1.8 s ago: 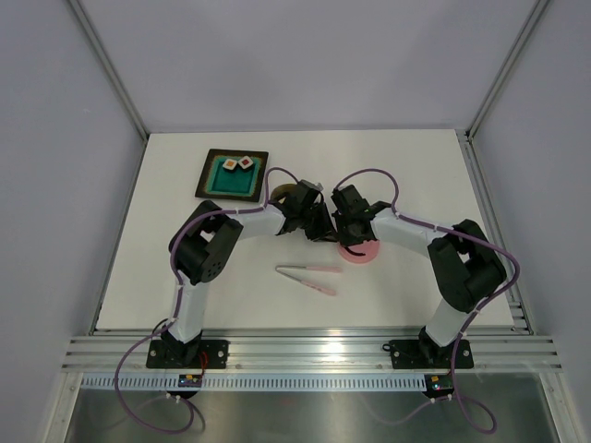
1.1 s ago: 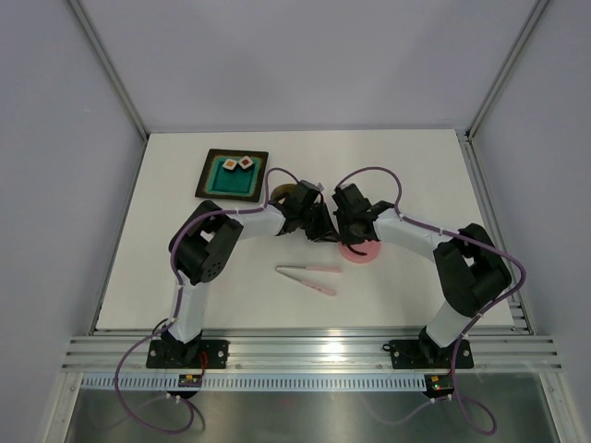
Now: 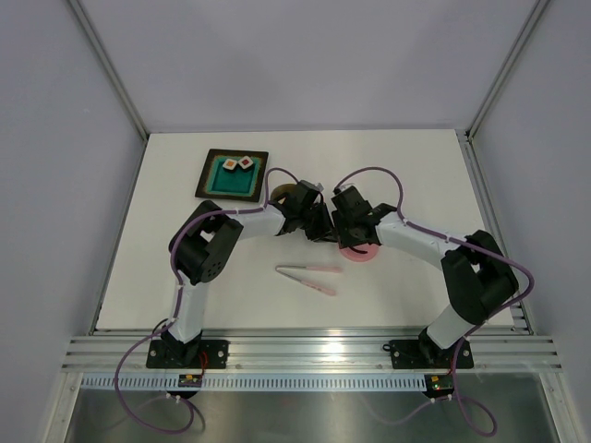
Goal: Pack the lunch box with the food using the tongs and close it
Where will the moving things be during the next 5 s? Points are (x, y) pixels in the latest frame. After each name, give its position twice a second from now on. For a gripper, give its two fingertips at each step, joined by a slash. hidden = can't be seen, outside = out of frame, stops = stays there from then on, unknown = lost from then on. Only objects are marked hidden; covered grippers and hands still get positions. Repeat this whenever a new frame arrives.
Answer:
right gripper: (343, 247)/(350, 246) (343, 251)/(350, 249) (346, 246)/(353, 246) (344, 247)/(352, 246) (344, 251)/(351, 249) (346, 247)/(354, 246) (347, 242)/(355, 241) (348, 240)/(356, 239) (351, 237)/(358, 236) (354, 234)/(362, 234) (357, 233)/(364, 233)

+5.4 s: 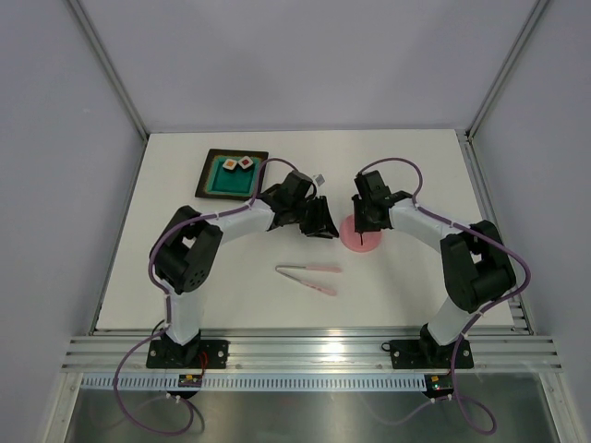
pink round lid with handle: (360, 233) (361, 232) (363, 232) (357, 221) (353, 221) (341, 208) (321, 201) (311, 203) (309, 203) stops
round metal lunch box with food: (288, 203) (288, 203) (288, 203) (288, 203) (288, 203) (291, 204) (304, 208) stops
left gripper: (332, 238)/(339, 235) (313, 221)/(319, 218) (293, 205)/(300, 200) (276, 196)/(281, 193) (270, 190)/(275, 188) (269, 195)/(274, 191) (280, 207)/(285, 204) (268, 203)/(274, 201) (259, 204)/(264, 201) (258, 207)/(263, 205) (258, 208)/(263, 206)
right gripper: (357, 233)/(365, 233) (359, 232)/(367, 232) (362, 232)/(369, 232) (357, 222)/(365, 222) (352, 222)/(360, 222) (340, 211)/(348, 211) (322, 203)/(330, 202) (311, 203)/(319, 203) (307, 202)/(314, 201) stops

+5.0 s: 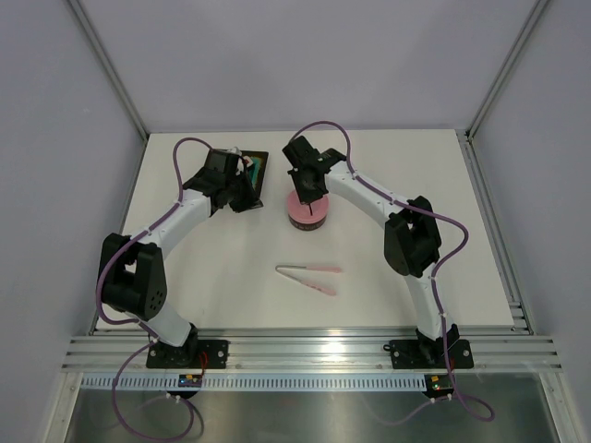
right gripper: (305, 204)/(312, 203) (304, 206)/(311, 205) (303, 210)/(311, 209) (297, 208)/(315, 202) (321, 184)/(328, 184) (305, 203)/(311, 202) (300, 205)/(307, 202) (295, 208)/(301, 205) (295, 204)/(302, 202) (295, 199)/(301, 198) (289, 205)/(296, 204)

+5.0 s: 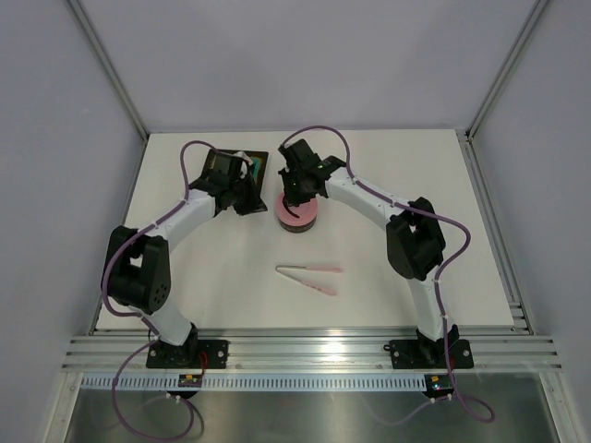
left gripper: (262, 211)/(268, 209) (267, 213)/(272, 211) (271, 208)/(277, 206) (276, 208)/(282, 206) (278, 206)/(284, 204) (279, 201)/(284, 198) (283, 203)/(288, 200) (284, 208)/(289, 205) (280, 204)/(286, 201) (267, 193)/(273, 189) (248, 195)/(260, 182)
right gripper: (289, 206)/(295, 205) (299, 199)/(306, 198) (305, 203)/(311, 201) (307, 206)/(313, 204) (306, 206)/(313, 205) (306, 206)/(312, 205) (307, 210)/(313, 209) (309, 203)/(316, 202) (315, 193)/(321, 192) (320, 199)/(331, 198) (347, 196)/(388, 197)

